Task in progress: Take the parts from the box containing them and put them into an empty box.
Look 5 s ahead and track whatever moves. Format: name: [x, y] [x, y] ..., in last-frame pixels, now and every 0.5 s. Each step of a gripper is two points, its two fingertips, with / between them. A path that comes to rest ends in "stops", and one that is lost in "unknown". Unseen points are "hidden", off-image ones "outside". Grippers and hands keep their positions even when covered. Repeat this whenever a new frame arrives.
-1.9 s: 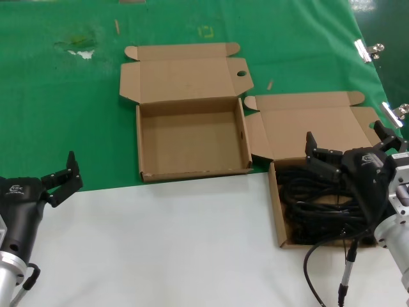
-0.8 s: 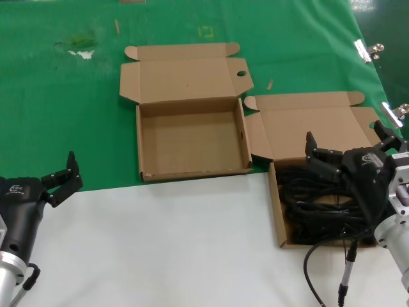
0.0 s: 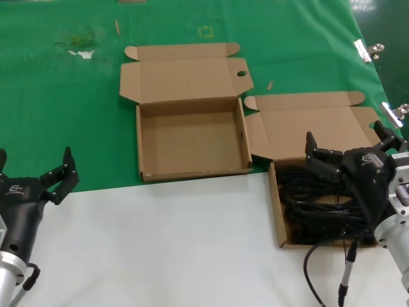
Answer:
bundled black power cord: [336, 219] [336, 219] [336, 219] [336, 219] [336, 219] [336, 219] [336, 219] [336, 218] [332, 211] [314, 186] [280, 143]
robot's left gripper: [2, 150]/[67, 150] [15, 145]/[57, 145] [30, 143]/[45, 143] [35, 142]/[40, 142] stops
robot's right gripper: [310, 136]/[375, 125] [306, 142]/[372, 125] [303, 168]/[358, 127] [335, 206]/[365, 145] [354, 236]/[362, 171] [351, 245]/[356, 183] [349, 241]/[353, 190] [344, 229]/[346, 202] [342, 217]/[343, 206] [337, 195]/[338, 189] [291, 145]/[292, 139]

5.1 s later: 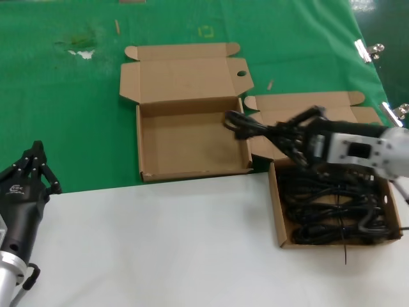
bundled black power cord: [271, 132] [213, 126] [191, 134] [195, 136] [198, 138] stops
robot's left gripper: [35, 142]/[40, 142] [35, 142]/[40, 142] [35, 142]/[40, 142] [35, 142]/[40, 142] [35, 142]/[40, 142] [35, 142]/[40, 142] [35, 142]/[40, 142] [35, 142]/[40, 142] [34, 142]/[41, 142] [28, 143]/[46, 143] [12, 146]/[60, 146]
robot's right gripper: [271, 137]/[272, 131] [207, 129]/[207, 123] [192, 137]/[192, 132] [200, 133]/[199, 128] [207, 132]/[206, 118] [240, 124]/[249, 87] [276, 137]/[296, 85] [281, 144]/[305, 87] [269, 140]/[305, 85] [265, 134]/[312, 86] [272, 129]/[329, 92]

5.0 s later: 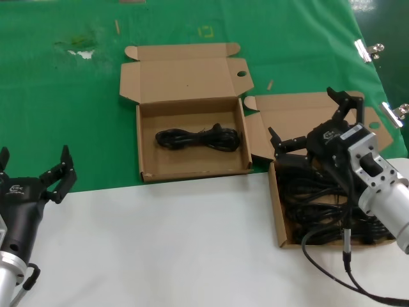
robot's left gripper: [13, 146]/[59, 146] [1, 150]/[68, 150] outside/[71, 152] stops
robot's right gripper: [272, 130]/[328, 92] [288, 129]/[350, 105] [306, 134]/[372, 122] stops

